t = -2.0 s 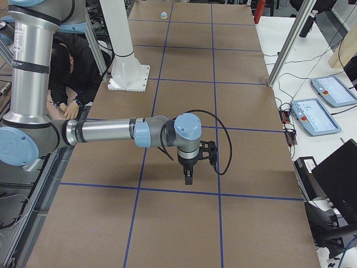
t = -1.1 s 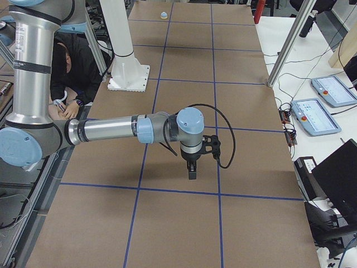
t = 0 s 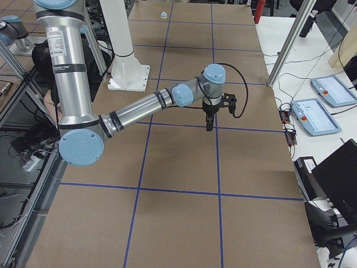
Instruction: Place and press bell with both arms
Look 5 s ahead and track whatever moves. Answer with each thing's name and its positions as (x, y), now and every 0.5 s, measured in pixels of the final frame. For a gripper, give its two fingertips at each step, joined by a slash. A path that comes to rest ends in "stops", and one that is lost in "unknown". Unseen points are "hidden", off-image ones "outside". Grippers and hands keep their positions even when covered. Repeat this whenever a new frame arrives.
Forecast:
robot's left gripper: outside (180, 2)/(177, 6) (168, 4)/(165, 8) (164, 5)/(161, 9) (166, 8)/(163, 12) (168, 11)/(164, 15) (167, 13)/(163, 17) (166, 14)/(163, 18) (165, 15)/(161, 19) stops

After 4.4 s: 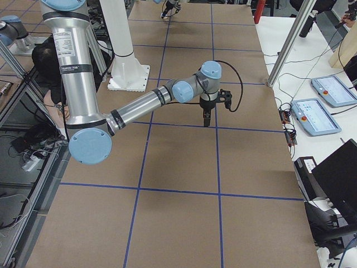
small blue and white bell: (164, 16) (164, 15) (164, 15) (171, 15) (182, 15) (190, 21) (196, 33) (199, 51) (200, 67) (200, 75) hidden
robot's left gripper: (164, 15)/(160, 19) (163, 15)/(160, 19) (163, 16)/(160, 19) (166, 15)/(163, 17) (179, 16)/(177, 19) (192, 20)/(190, 23) (196, 30)/(195, 34) (196, 52)/(196, 58) (198, 70)/(199, 76) (197, 76)/(197, 82) (198, 74)/(198, 82)
robot's right gripper: (206, 112)/(206, 126) (206, 112)/(206, 126) (206, 112)/(207, 126) (206, 113)/(206, 127) (206, 115)/(207, 128) (207, 116)/(207, 129) (207, 116)/(207, 129) (209, 116)/(211, 129) (214, 114)/(217, 128) (216, 112)/(219, 126) (217, 110)/(220, 123)

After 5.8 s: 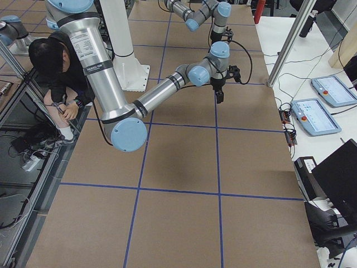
robot's left gripper: (210, 50)/(208, 57) (207, 22)/(204, 29) outside/(204, 6) outside outside outside stops
robot's right gripper: (214, 89)/(218, 101) (208, 75)/(211, 86) (204, 63)/(206, 73) (202, 60)/(203, 68) (198, 69)/(198, 72) (198, 74)/(198, 74) (199, 75)/(199, 75) (200, 76)/(200, 76) (200, 77)/(200, 77) (200, 78)/(200, 78) (202, 74)/(202, 74)

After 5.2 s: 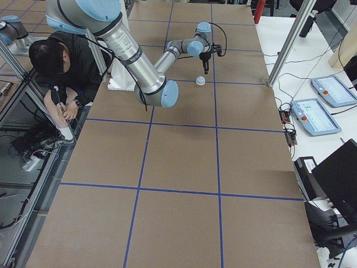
robot's left gripper: outside/(192, 1) outside/(193, 1) outside/(193, 0) outside outside outside stops
robot's right gripper: (206, 72)/(206, 73) (219, 73)/(220, 82) (234, 93)/(239, 105) (235, 134)/(242, 150) (210, 170)/(216, 189) (205, 170)/(210, 190) (205, 169)/(210, 189) (205, 169)/(210, 189) (206, 168)/(210, 188) stops

